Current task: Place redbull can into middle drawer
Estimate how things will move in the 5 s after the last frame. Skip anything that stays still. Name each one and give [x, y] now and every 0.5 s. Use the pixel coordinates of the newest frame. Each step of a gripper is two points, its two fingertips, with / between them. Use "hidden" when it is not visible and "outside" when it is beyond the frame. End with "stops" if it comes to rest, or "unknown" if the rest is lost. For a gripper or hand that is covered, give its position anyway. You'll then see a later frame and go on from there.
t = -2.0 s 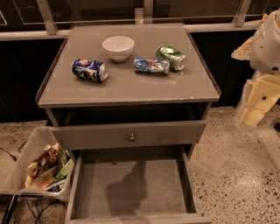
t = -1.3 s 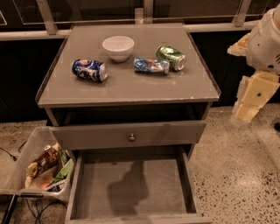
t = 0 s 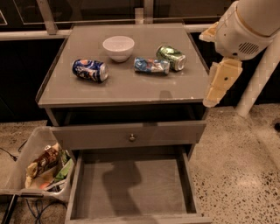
robot gripper: [208, 105]/[200, 38] [182, 92]/[168, 33] [166, 86]/[155, 35] [157, 82]/[150, 36] [152, 79]/[152, 37] [147, 77]/[155, 38] [144, 81]/[154, 45] [144, 83]/[152, 49] [143, 85]/[151, 53] [145, 79]/[148, 59] [145, 77]/[148, 61]

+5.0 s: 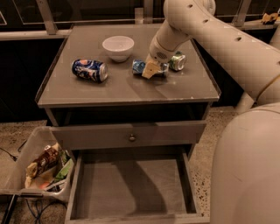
blue and silver Red Bull can: [150, 69] [150, 67] [155, 68] [164, 71] [171, 83] [169, 107] [166, 124] [162, 136] [155, 152] [150, 167] [147, 171]
robot gripper: [145, 77]/[148, 61] [145, 76]/[147, 60] [149, 76]/[152, 60] [156, 80]/[159, 62] [163, 93]/[167, 72] [160, 117]/[164, 96] [157, 133]/[163, 113] [154, 144]/[160, 125] [148, 160]/[154, 142] [143, 174]/[149, 157] [140, 178]/[146, 162]

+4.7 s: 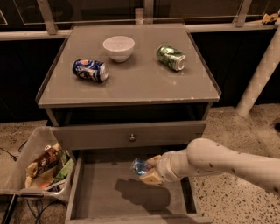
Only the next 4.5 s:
blue and silver Red Bull can: [148, 171] [146, 171] [144, 171] [146, 174] [147, 178] [147, 182] [146, 184] [146, 185] [145, 187] [144, 187]
robot gripper: [141, 179]/[147, 162] [140, 178]/[145, 162] [138, 177]/[144, 161] [140, 180]/[146, 165] [141, 184]/[147, 170] [141, 187]/[147, 174] [141, 189]/[147, 175] [140, 191]/[146, 177] [139, 197]/[148, 174] [138, 203]/[150, 171]

